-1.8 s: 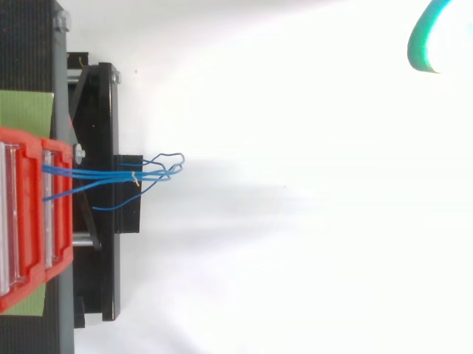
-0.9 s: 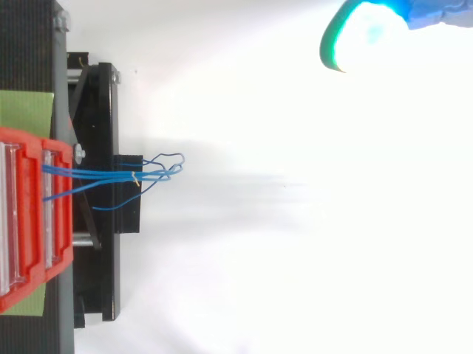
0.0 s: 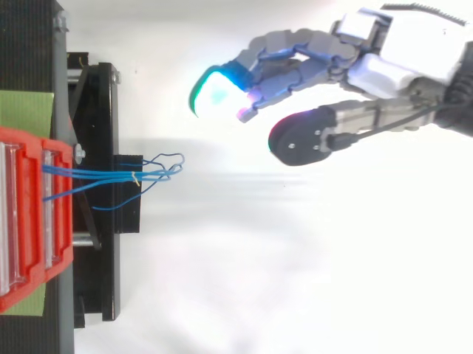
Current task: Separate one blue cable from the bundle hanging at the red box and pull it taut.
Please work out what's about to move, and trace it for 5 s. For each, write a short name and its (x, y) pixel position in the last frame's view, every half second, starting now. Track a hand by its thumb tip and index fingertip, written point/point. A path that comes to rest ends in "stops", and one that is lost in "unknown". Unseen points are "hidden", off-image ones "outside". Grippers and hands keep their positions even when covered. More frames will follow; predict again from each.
blue cable: (126, 173) (126, 173) (126, 173) (126, 176) (126, 178) (126, 179) (126, 179) (127, 180) (131, 186) (135, 191) (137, 180)
blue cable: (130, 178) (130, 178) (130, 178) (130, 181) (131, 187) (132, 189) (132, 188) (132, 188) (132, 197) (132, 206) (133, 194)
blue cable: (120, 180) (120, 180) (120, 180) (120, 181) (119, 183) (119, 184) (119, 184) (119, 187) (120, 199) (120, 212) (121, 199)
five-fingered robot hand: (271, 145)/(204, 114) (246, 156)/(191, 124) (221, 171)/(176, 136) (198, 194)/(157, 162) (193, 201)/(149, 172) (188, 205)/(142, 177) (184, 210)/(137, 180) (177, 225)/(141, 198) (173, 238)/(144, 216) (169, 251)/(146, 235) (167, 225)/(151, 224)

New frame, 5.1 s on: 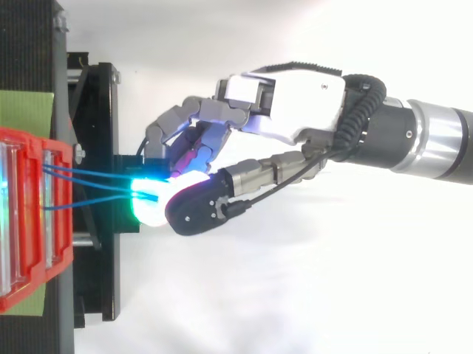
blue cable: (137, 178) (139, 162) (141, 156) (143, 150) (144, 150) (144, 151) (141, 154) (139, 155) (138, 153) (139, 158) (141, 170)
blue cable: (133, 192) (134, 176) (137, 183) (140, 191) (138, 196) (136, 201) stops
blue cable: (121, 197) (121, 181) (122, 188) (122, 196) (120, 198) stops
five-fingered robot hand: (166, 220)/(152, 222) (168, 196)/(159, 204) (177, 176)/(169, 197) (185, 156)/(178, 189) (189, 193)/(182, 191) (200, 189)/(171, 191) (194, 185)/(160, 196) (187, 203)/(153, 199) (192, 164)/(156, 167) (184, 181)/(149, 175) (173, 205)/(148, 196)

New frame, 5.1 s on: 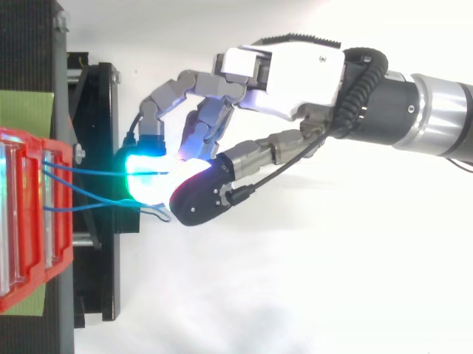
blue cable: (141, 173) (142, 179) (142, 180) (142, 179) (143, 182) (147, 190) (149, 194) (152, 209) (170, 218) (178, 188) (180, 180)
blue cable: (135, 205) (134, 209) (133, 211) (133, 211) (133, 213) (133, 216) (133, 217) (133, 224) (136, 208) stops
blue cable: (118, 202) (118, 205) (117, 206) (117, 206) (117, 206) (117, 205) (117, 206) (117, 210) stops
five-fingered robot hand: (170, 210)/(149, 202) (172, 218)/(154, 207) (165, 210)/(159, 210) (160, 202)/(162, 209) (164, 203)/(165, 210) (172, 204)/(172, 208) (177, 204)/(177, 207) (190, 218)/(190, 226) (221, 221)/(228, 233) (253, 190)/(251, 201) (265, 180)/(259, 190)

